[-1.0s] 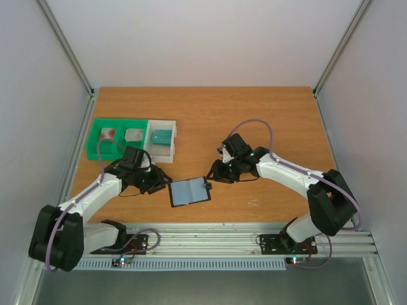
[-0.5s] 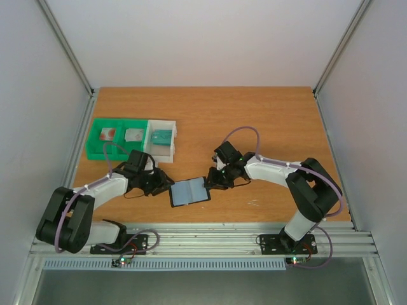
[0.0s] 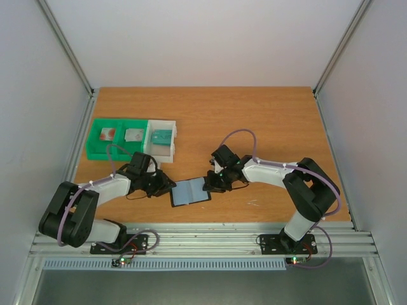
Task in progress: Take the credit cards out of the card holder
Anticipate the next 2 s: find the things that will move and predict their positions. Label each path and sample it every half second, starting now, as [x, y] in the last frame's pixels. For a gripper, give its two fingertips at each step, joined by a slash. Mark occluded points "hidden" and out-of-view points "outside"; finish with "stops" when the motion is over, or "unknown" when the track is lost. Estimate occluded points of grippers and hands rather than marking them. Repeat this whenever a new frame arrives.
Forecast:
robot's left gripper: [172, 188]/[176, 185] [183, 183]/[183, 182] [183, 184]/[184, 182] [161, 168]/[179, 160] [136, 149]/[158, 146]
robot's right gripper: [203, 189]/[208, 190] [204, 192]/[207, 193] [204, 192]/[207, 193] [208, 170]/[222, 171] [238, 147]/[263, 148]

